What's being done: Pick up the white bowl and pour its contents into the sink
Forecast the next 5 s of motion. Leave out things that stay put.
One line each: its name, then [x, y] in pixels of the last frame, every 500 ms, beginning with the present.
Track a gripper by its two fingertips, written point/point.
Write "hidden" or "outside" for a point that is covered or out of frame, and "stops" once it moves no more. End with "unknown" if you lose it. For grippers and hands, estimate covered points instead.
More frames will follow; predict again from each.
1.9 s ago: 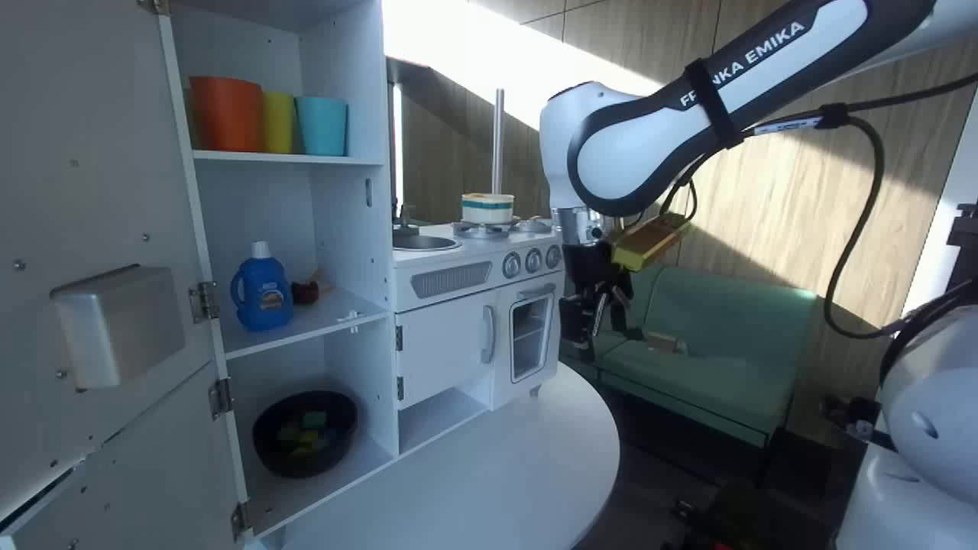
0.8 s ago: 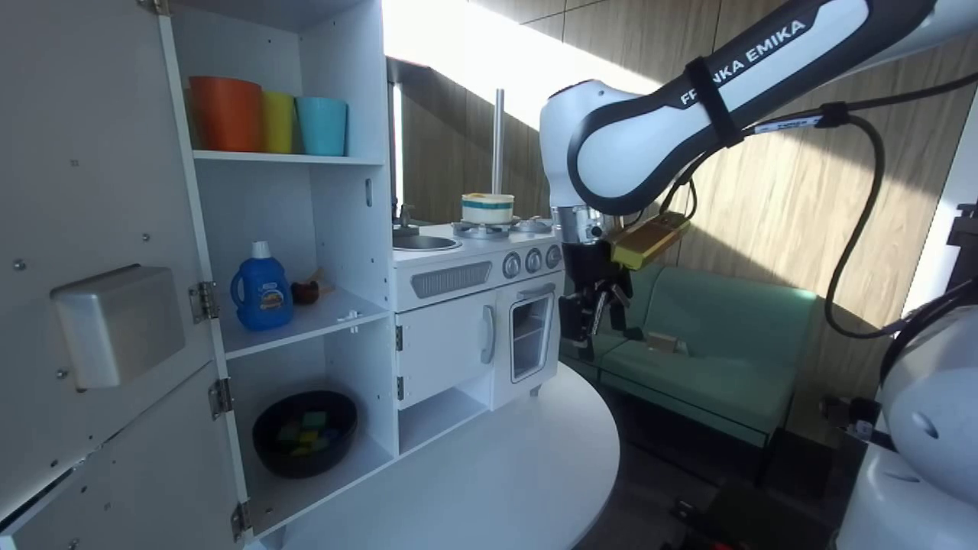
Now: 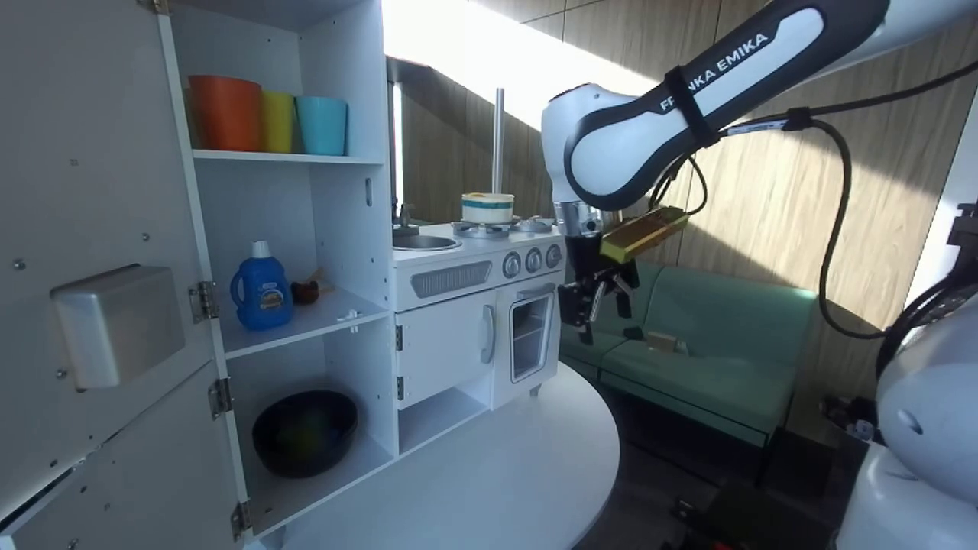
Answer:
gripper: [624, 317]/[590, 342] [610, 261]/[568, 273] [588, 215]/[546, 218] [568, 200]/[530, 196] [564, 200]/[527, 196] [548, 187]/[513, 181] [531, 196]/[497, 190] [530, 186]/[492, 182] [536, 202]/[497, 199] stops

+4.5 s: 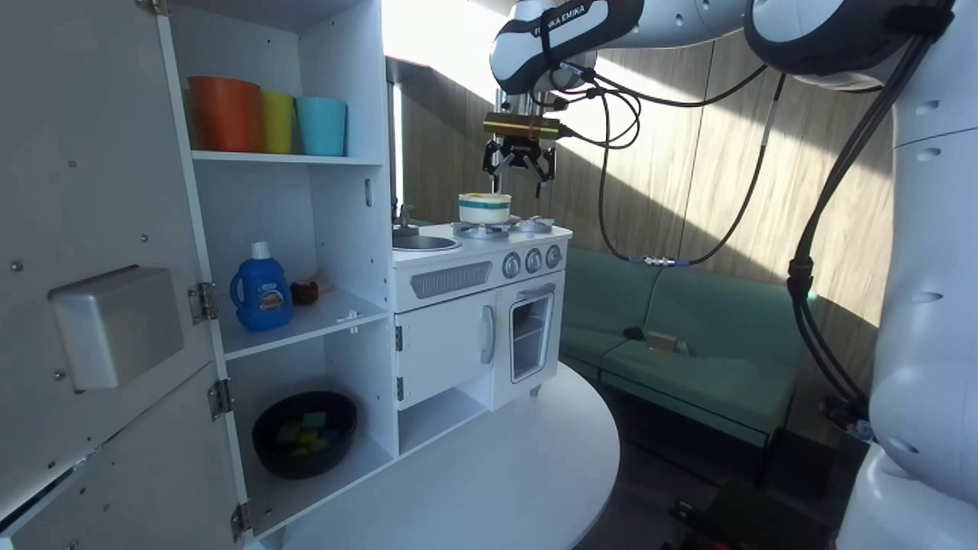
white bowl with teal stripe: [484, 208] [484, 208] [484, 208] [485, 207] [486, 204] [487, 198] [483, 179] [480, 173] [472, 167] [462, 167] [453, 169]
orange ball: [475, 206] [475, 206] [475, 206] [476, 206] [478, 203] [480, 197] [481, 178] [477, 174] [470, 171] [462, 174] [453, 178]
gripper: [539, 196]/[500, 191] [537, 200]/[499, 194] [534, 205]/[497, 198] [529, 215]/[505, 210] [518, 210]/[515, 209] [518, 197]/[514, 196] [514, 170]/[511, 171] [508, 161]/[505, 162] [502, 158]/[498, 159] [492, 151]/[489, 152] [486, 159]/[483, 160]

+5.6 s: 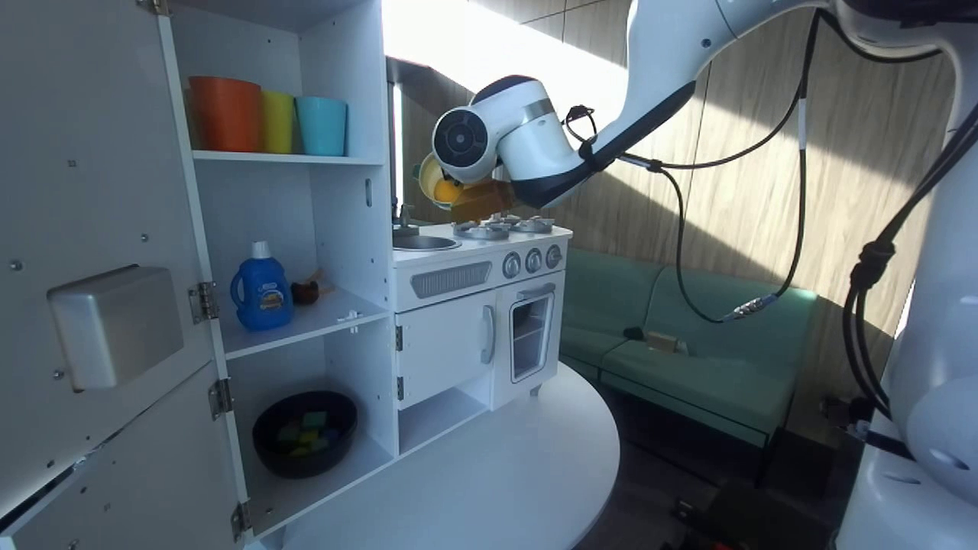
white bowl with teal stripe: [446, 179] [444, 156] [434, 182] [434, 175] [434, 168] [422, 152] [423, 134] [467, 155] [489, 156] [484, 167] [474, 192]
orange ball: [448, 188] [444, 168] [434, 196] [435, 189] [436, 183] [418, 205] [446, 301] [489, 467] hidden hidden hidden
green toy vegetable: hidden hidden [429, 179] [425, 170] [420, 162] [394, 185] hidden hidden hidden hidden hidden
gripper: [478, 167]/[474, 168] [475, 143]/[472, 144] [463, 169]/[460, 171] [454, 155]/[451, 157] [461, 147]/[457, 149] [446, 128]/[443, 130] [451, 109]/[448, 111] [501, 147]/[498, 149] [523, 142]/[520, 143] [515, 171]/[511, 171] [499, 191]/[496, 191]

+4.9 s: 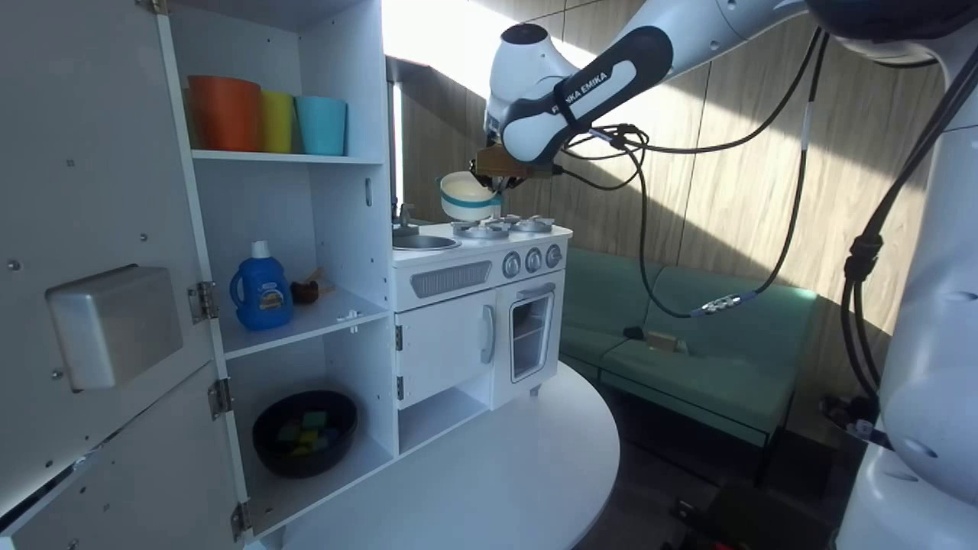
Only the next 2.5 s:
white bowl with teal stripe: [471, 196] [490, 170] [486, 183] [480, 199] [481, 211] [481, 211]
gripper: [499, 196]/[495, 196] [523, 167]/[520, 167] [517, 181]/[513, 181] [512, 196]/[508, 197] [524, 195]/[502, 196] [534, 178]/[495, 179]

